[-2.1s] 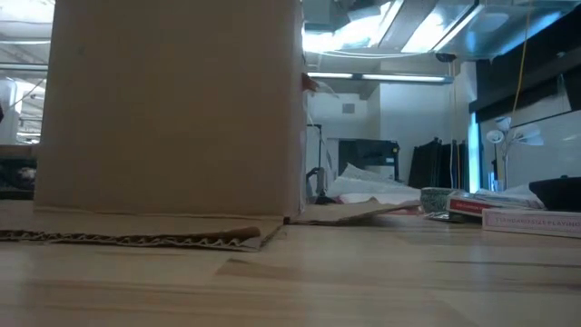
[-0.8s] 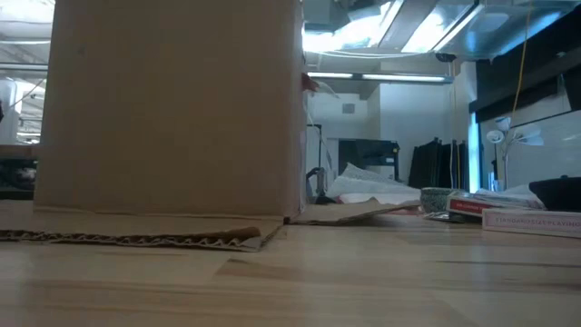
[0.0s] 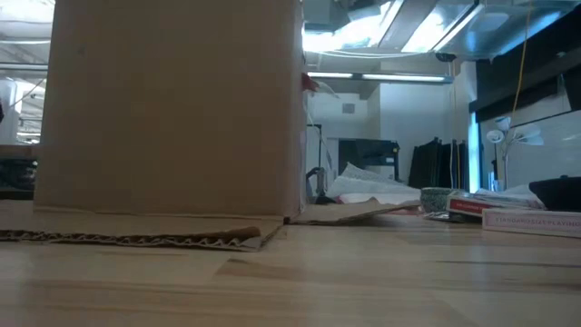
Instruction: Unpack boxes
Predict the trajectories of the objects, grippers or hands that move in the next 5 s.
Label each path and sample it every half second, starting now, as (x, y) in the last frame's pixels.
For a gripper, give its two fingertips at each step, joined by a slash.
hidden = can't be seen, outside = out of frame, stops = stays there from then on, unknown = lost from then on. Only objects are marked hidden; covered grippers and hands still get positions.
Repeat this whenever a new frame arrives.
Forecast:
brown cardboard box: (172, 107) (172, 107) (224, 109) (239, 109) (254, 109) (261, 109) (262, 109) (263, 109) (269, 109) (278, 109) (277, 109)
red and white flat box: (495, 207) (495, 207) (495, 207) (505, 207) (515, 208) stops
green patterned roll: (442, 201) (442, 201) (442, 201) (449, 201) (456, 201) stops
robot's left gripper: outside (165, 19)/(158, 9) (202, 32)/(196, 19) outside (202, 39)/(195, 25) (201, 42)/(194, 28) (201, 42)/(195, 28) (201, 43)/(194, 29) (201, 44)/(194, 30) (199, 44)/(192, 30) (201, 31)/(195, 17)

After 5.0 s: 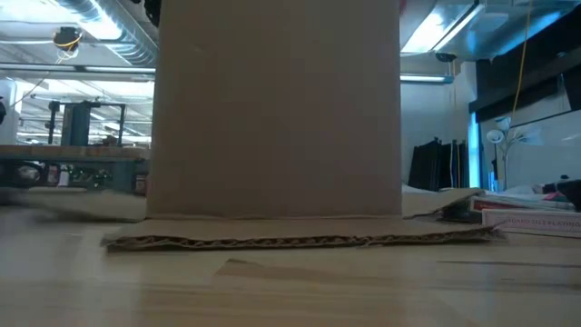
brown cardboard box: (277, 109) (276, 109) (275, 109) (264, 109) (249, 109) (243, 109) stops
robot's left gripper: (201, 31)/(195, 17) (199, 28)/(195, 14) (200, 26)/(197, 12) (192, 36)/(186, 28) (190, 27)/(181, 25) (173, 19)/(161, 18) (179, 32)/(167, 38) (191, 38)/(179, 46) (206, 13)/(196, 20) (213, 0)/(214, 10) (209, 2)/(204, 2)
robot's right gripper: outside (483, 45)/(480, 48) (525, 148)/(524, 146) (482, 65)/(479, 70) outside outside/(286, 0) outside/(279, 11) outside/(279, 13) outside/(277, 11) stops

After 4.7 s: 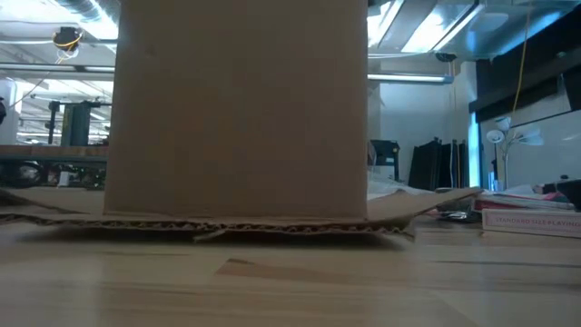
brown cardboard box: (240, 109) (240, 109) (237, 108) (238, 107) (239, 107) (238, 109) (237, 109) (247, 108) (253, 108) stops
robot's left gripper: outside/(217, 4) (204, 17)/(196, 15) (223, 22)/(222, 28) (231, 17)/(234, 20) (223, 25)/(222, 26) outside (231, 3)/outside (243, 32)/(237, 20) (245, 28)/(237, 15) stops
robot's right gripper: outside/(277, 11) outside/(277, 11) outside/(278, 12) outside/(277, 10) outside/(276, 10) outside/(274, 5) outside (338, 21)/(342, 19) (320, 17)/(329, 12) (327, 56)/(337, 57) (319, 97)/(328, 99)

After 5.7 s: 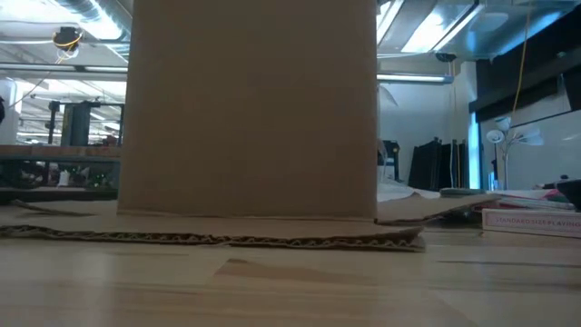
robot's left gripper: outside (230, 13)/outside outside outside (224, 33)/(221, 17) (224, 31)/(216, 9) outside outside (224, 18)/(220, 3) (224, 44)/(226, 41) (233, 33)/(228, 19)
robot's right gripper: outside/(331, 2) outside outside/(303, 8) outside/(303, 10) outside outside outside/(286, 11) outside outside outside outside

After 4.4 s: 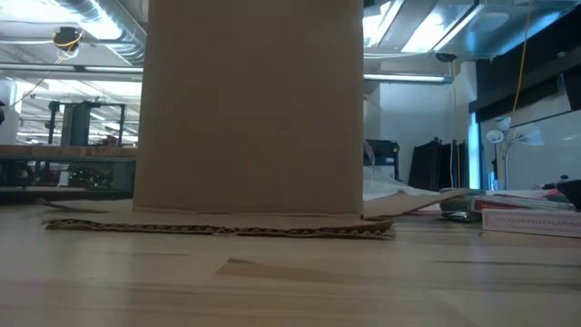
brown cardboard box: (251, 109) (257, 109) (257, 109) (256, 109) (247, 111) (211, 111) (230, 111) (247, 114) (252, 116) (249, 116) (233, 114)
pink playing card box: (536, 223) (536, 223) (536, 223) (536, 223) (536, 223) (536, 223) (536, 223) (550, 224) (559, 224) stops
robot's left gripper: (226, 41)/(227, 36) (232, 45)/(229, 34) (228, 28)/(226, 21) (228, 45)/(217, 40) outside outside outside outside outside outside (233, 37)/(230, 21)
robot's right gripper: outside outside outside outside outside/(302, 0) outside/(298, 8) outside outside outside outside outside

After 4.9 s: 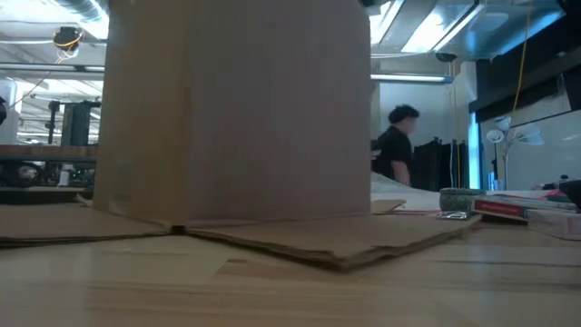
brown cardboard box: (236, 114) (222, 114) (211, 111) (207, 109) (203, 108) (204, 109) (215, 108) (227, 107) (243, 107) (247, 107) (216, 108)
robot's left gripper: (233, 34)/(229, 17) (233, 40)/(231, 26) (233, 40)/(232, 25) (233, 40)/(231, 25) (232, 50)/(230, 35) (218, 3)/outside (204, 38)/(194, 36) (224, 42)/(218, 48) (243, 33)/(237, 43) (259, 34)/(256, 44) (245, 51)/(240, 58)
robot's right gripper: outside outside outside outside (321, 12)/(348, 10) outside (328, 34)/(338, 34) (317, 43)/(326, 47) (298, 44)/(307, 52) (293, 41)/(300, 50) (305, 15)/(314, 23)

